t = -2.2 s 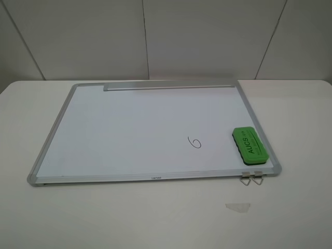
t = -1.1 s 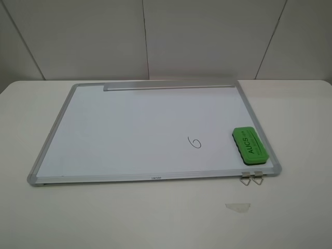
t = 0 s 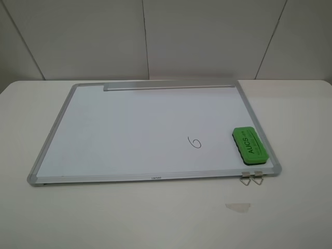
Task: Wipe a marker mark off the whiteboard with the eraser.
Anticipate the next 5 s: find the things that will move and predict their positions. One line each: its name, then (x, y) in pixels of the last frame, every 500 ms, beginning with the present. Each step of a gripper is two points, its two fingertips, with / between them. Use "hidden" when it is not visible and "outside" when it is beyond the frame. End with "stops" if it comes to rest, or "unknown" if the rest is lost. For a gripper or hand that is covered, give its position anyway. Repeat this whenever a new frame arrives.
black robot gripper: outside (310, 115)/(331, 115) (280, 126)/(303, 122) (250, 136)/(275, 129) (235, 142)/(262, 135) (236, 143)/(264, 138) (236, 147)/(265, 143) (236, 149)/(264, 144) (236, 149)/(263, 143) (234, 149)/(260, 141) (237, 150)/(260, 142)

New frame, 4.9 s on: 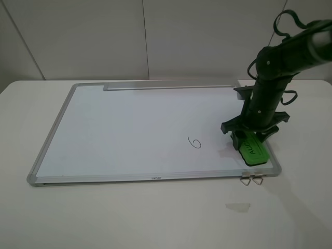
green whiteboard eraser: (250, 147) (251, 147) (222, 144) (194, 141) (197, 133) (200, 126) (192, 126) (173, 135) (179, 132) (196, 125) (183, 137)
black robot gripper: (237, 149)/(260, 142) (238, 150)/(260, 142) (209, 148)/(231, 138) (183, 145)/(202, 134) (186, 137)/(205, 127) (189, 129)/(208, 120) (180, 130)/(200, 120) (161, 139)/(181, 128) (168, 135)/(187, 125) (184, 127)/(204, 119) (170, 141)/(190, 130)

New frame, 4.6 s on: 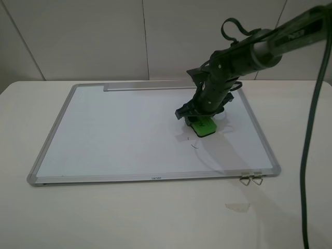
green whiteboard eraser: (200, 123) (177, 141) (176, 142) (176, 142) (200, 142) (209, 146) (189, 154) (210, 141) (207, 141) (216, 141) (245, 137)
black robot gripper: (188, 125)/(208, 117) (164, 146)/(184, 134) (163, 147)/(183, 135) (163, 147)/(182, 135) (188, 146)/(208, 135) (197, 151)/(217, 138) (177, 162)/(196, 146) (198, 147)/(218, 135) (196, 147)/(216, 134) (204, 147)/(225, 136) (233, 141)/(255, 134)

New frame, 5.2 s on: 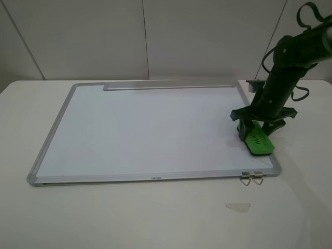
black robot gripper: (243, 141)/(266, 135) (239, 138)/(265, 136) (248, 112)/(283, 113) (279, 84)/(321, 85) (318, 112)/(331, 112) outside outside outside outside outside outside

